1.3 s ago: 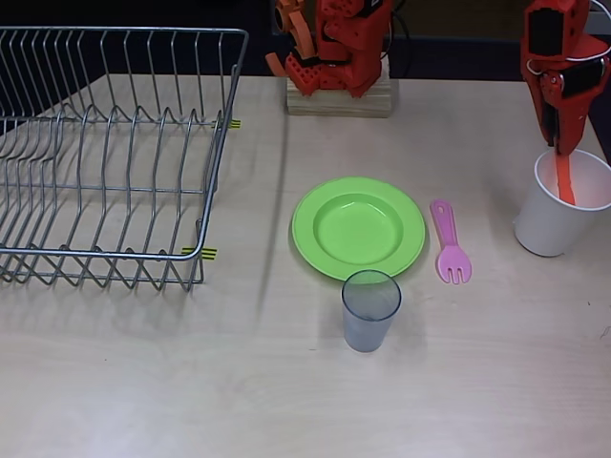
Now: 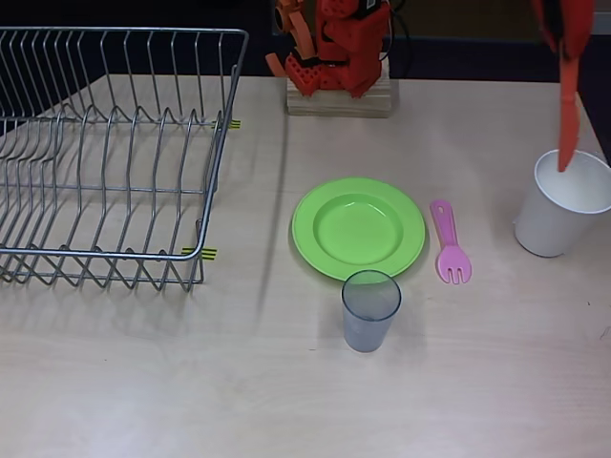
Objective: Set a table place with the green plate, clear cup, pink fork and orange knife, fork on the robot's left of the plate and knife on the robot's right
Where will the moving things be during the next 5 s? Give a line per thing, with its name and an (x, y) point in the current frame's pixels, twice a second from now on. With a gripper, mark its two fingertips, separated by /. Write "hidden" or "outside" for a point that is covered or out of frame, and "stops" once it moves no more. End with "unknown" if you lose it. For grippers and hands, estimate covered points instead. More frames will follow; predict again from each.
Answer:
orange plastic knife: (568, 114) (431, 153) (312, 197) (283, 221) (272, 230) (267, 233) (264, 239) (260, 246) stops
gripper: (557, 60)/(557, 60) (410, 101)/(410, 101) (317, 148)/(317, 148) (290, 178)/(290, 178) (280, 185)/(280, 185) (301, 189)/(299, 189) (294, 183)/(290, 184) (302, 189)/(302, 189) (313, 199)/(313, 199) (315, 179)/(315, 179) (320, 166)/(320, 166)

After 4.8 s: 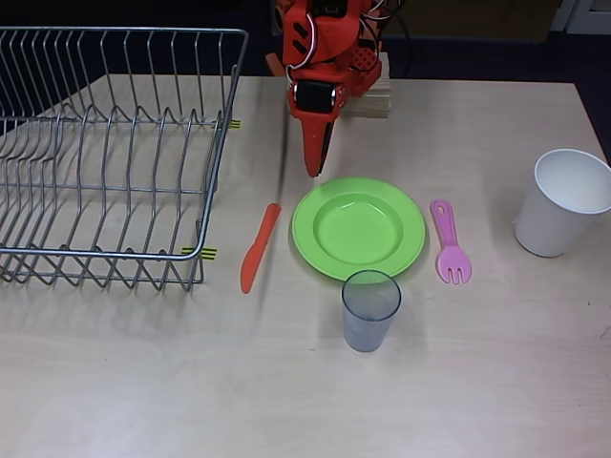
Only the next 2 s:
gripper: (317, 173)/(317, 173) (322, 161)/(322, 161) (327, 158)/(327, 158) stops

